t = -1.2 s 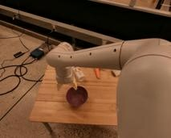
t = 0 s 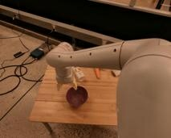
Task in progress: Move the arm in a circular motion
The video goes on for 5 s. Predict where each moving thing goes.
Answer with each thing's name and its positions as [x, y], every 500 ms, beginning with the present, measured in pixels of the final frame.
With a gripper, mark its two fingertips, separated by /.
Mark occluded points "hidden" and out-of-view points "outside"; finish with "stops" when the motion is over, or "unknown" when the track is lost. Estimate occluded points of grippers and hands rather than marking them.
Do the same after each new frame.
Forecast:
robot's right gripper: [60, 91]/[77, 89] [60, 91]/[77, 89] [61, 91]/[77, 90] [72, 90]/[89, 90] [85, 79]/[100, 81] [80, 70]/[94, 70] [67, 70]/[81, 68] [56, 83]/[71, 79] [61, 94]/[77, 90] [82, 91]/[98, 92] [94, 76]/[109, 79]

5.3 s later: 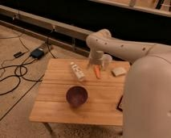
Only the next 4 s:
robot's right gripper: [86, 70]/[100, 71] [67, 72]/[82, 70] [57, 86]/[72, 81] [65, 97]/[80, 92] [83, 95]/[98, 94] [100, 82]/[116, 84] [86, 71]/[100, 70] [67, 76]/[80, 72] [67, 83]/[81, 80]

